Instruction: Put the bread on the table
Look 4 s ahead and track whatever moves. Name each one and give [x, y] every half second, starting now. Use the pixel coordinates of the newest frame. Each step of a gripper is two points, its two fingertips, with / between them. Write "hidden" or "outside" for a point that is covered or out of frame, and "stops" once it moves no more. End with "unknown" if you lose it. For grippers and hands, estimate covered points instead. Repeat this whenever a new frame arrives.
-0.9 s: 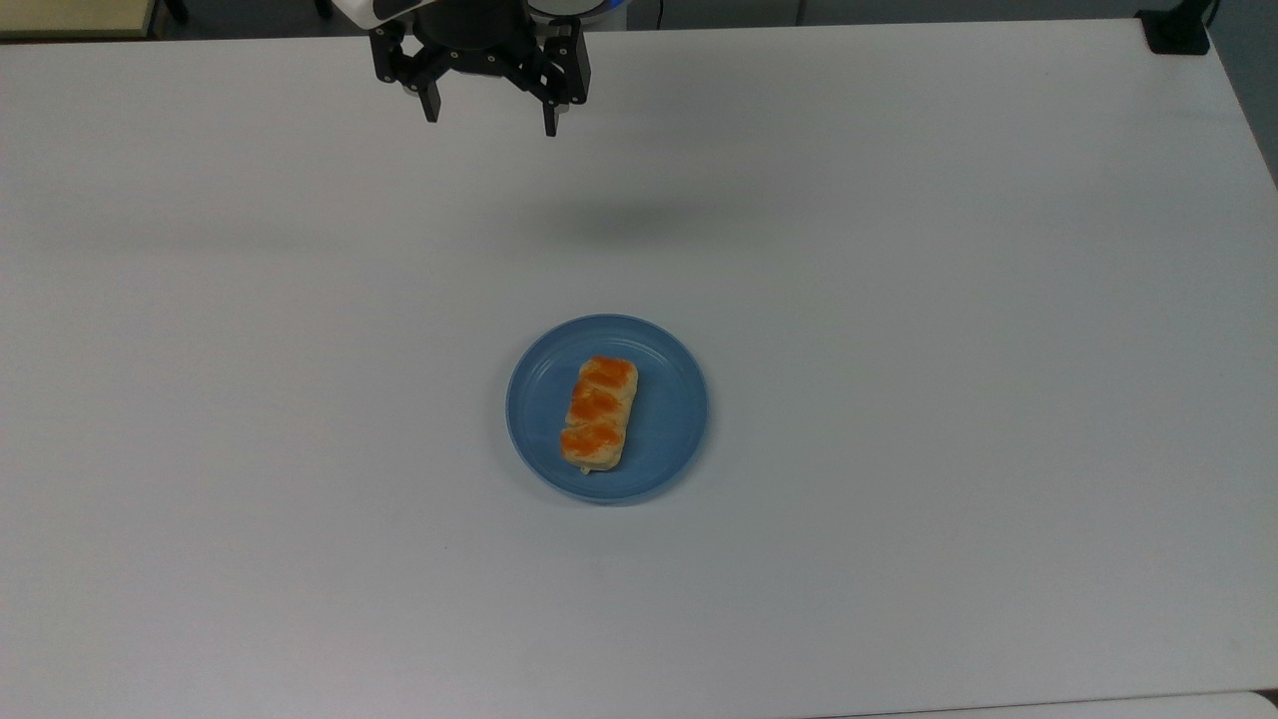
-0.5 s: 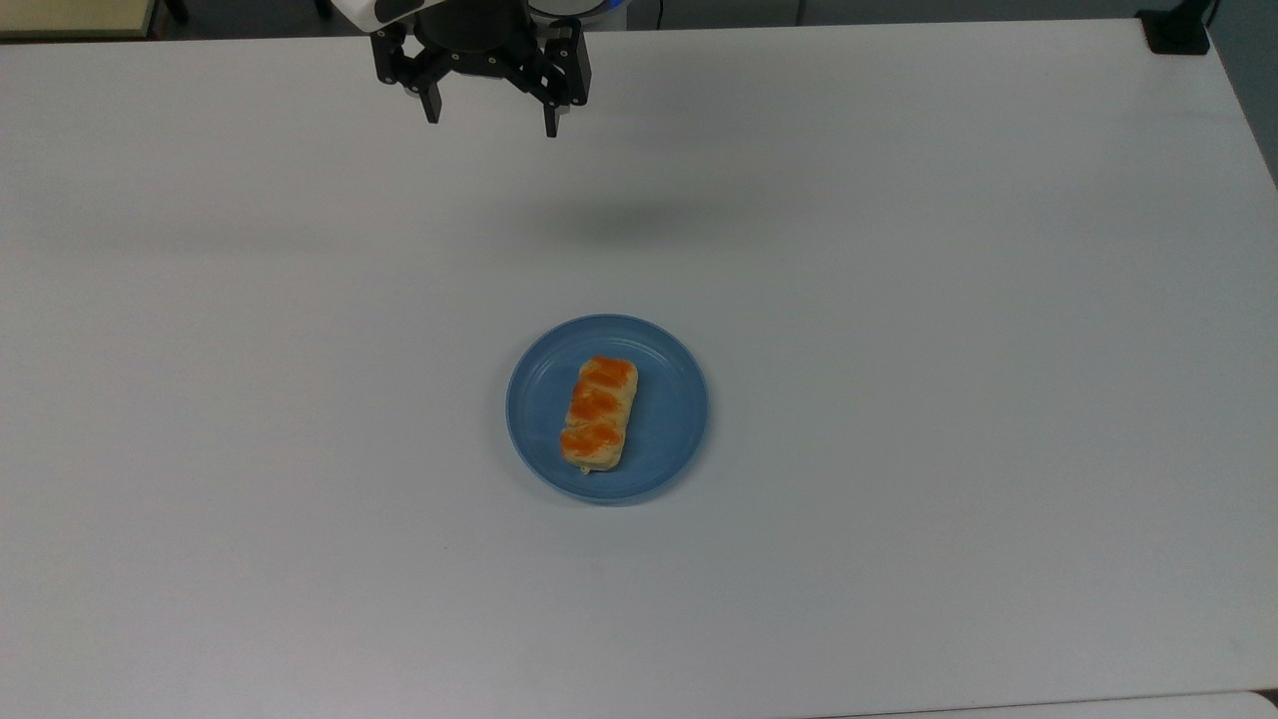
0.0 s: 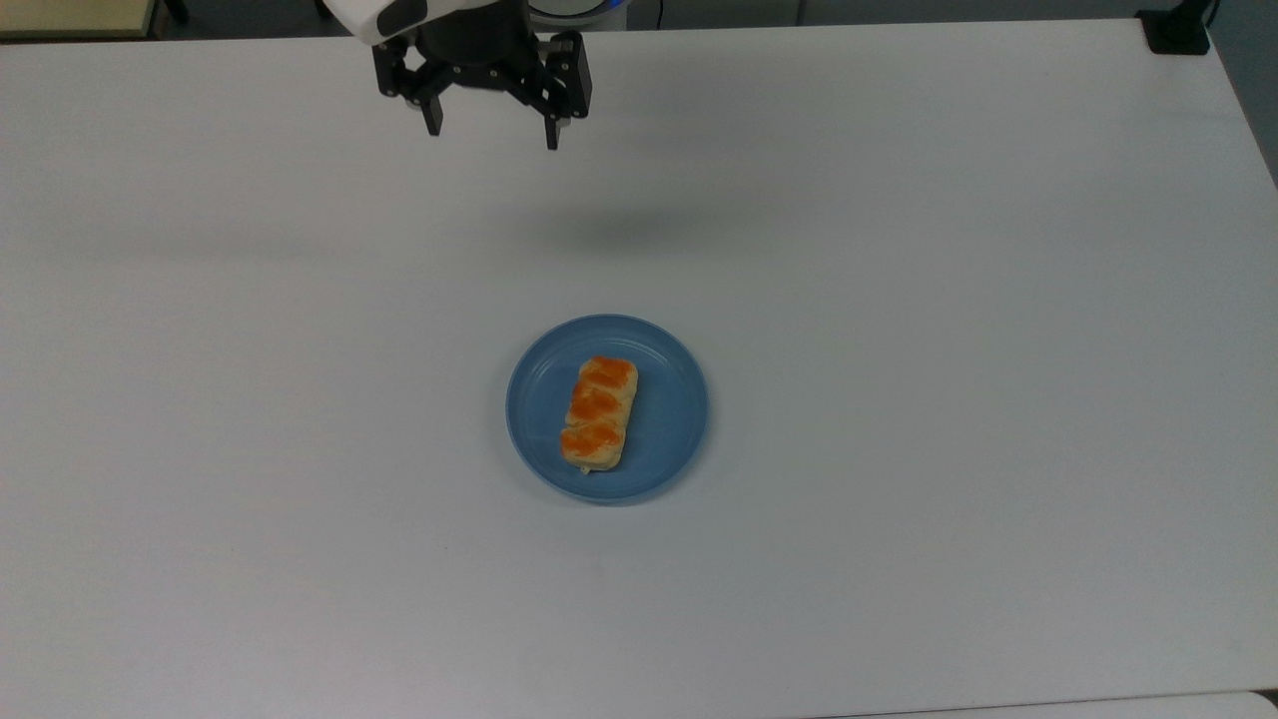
golden bread loaf: [599, 413] [599, 413] [601, 415] [607, 423] [515, 414] [343, 396] [295, 398] stops
gripper: [439, 129]/[547, 141] [468, 222]/[570, 236] [544, 364]/[636, 380] [574, 419]/[648, 435] [515, 417]/[554, 421] [305, 394]/[351, 399] [251, 401]/[344, 412] [275, 304]/[380, 322] [381, 76]/[493, 85]

